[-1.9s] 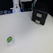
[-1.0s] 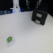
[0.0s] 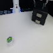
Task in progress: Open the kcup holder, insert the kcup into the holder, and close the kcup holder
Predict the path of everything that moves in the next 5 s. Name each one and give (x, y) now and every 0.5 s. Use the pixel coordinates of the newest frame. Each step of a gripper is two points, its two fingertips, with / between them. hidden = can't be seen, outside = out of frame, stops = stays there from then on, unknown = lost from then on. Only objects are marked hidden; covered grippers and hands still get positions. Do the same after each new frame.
black K-cup holder drawer: (40, 14) (40, 14) (40, 14) (40, 14) (40, 14) (40, 15) (39, 16) (39, 17) (39, 19) (38, 20) (38, 20)
robot gripper: (35, 7)/(43, 9) (36, 10)/(43, 12) (36, 13)/(43, 15) (36, 15)/(42, 17) (36, 16)/(41, 18) (36, 17)/(41, 19) (35, 19)/(41, 21) (35, 21)/(40, 24) (34, 23)/(40, 26) (33, 25)/(39, 29) (31, 26)/(39, 31)

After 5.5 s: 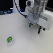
white K-cup with green lid: (10, 41) (10, 41) (10, 41) (10, 41) hidden hidden (10, 41) (10, 41) (12, 39) (17, 30) (24, 20)
robot gripper: (30, 27)/(38, 33) (24, 29)/(30, 37) (18, 32)/(21, 40) (13, 34)/(13, 43) (11, 37)/(10, 46) (11, 38)/(10, 47) (10, 39)/(10, 48) (10, 40)/(10, 46) (12, 36)/(11, 42) (17, 27)/(18, 33) (23, 17)/(26, 22)

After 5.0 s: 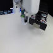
white K-cup with green lid: (24, 20) (31, 14) (36, 11) (39, 11) (41, 11) (41, 12) (40, 14) (40, 15) (40, 14) (40, 14) (40, 14)
robot gripper: (23, 17)/(26, 22) (30, 12)/(34, 15) (34, 10)/(39, 12) (36, 10)/(41, 12) (39, 10)/(44, 12) (38, 11)/(43, 13) (38, 13)/(42, 15) (38, 14)/(42, 15) (38, 13)/(43, 15) (38, 13)/(43, 14) (38, 13)/(42, 15)

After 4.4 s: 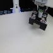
white K-cup with green lid: (41, 13) (40, 14) (40, 14) (40, 13) (39, 15) (39, 16) (38, 17) stops
robot gripper: (38, 13)/(43, 14) (38, 13)/(42, 15) (38, 13)/(42, 15) (38, 13)/(42, 14) (37, 14)/(42, 15) (37, 15)/(41, 17) (36, 15)/(42, 17) (37, 14)/(44, 16) (35, 14)/(44, 16) (34, 16)/(43, 18) (33, 21)/(42, 24)

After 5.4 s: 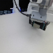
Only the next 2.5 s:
black K-cup holder drawer: (38, 20) (38, 20) (39, 18) (39, 16) (40, 15) (40, 14)
robot gripper: (33, 27)/(43, 30) (32, 28)/(41, 29) (34, 27)/(41, 26) (37, 25)/(44, 24) (38, 22)/(44, 20) (39, 18)/(43, 16)

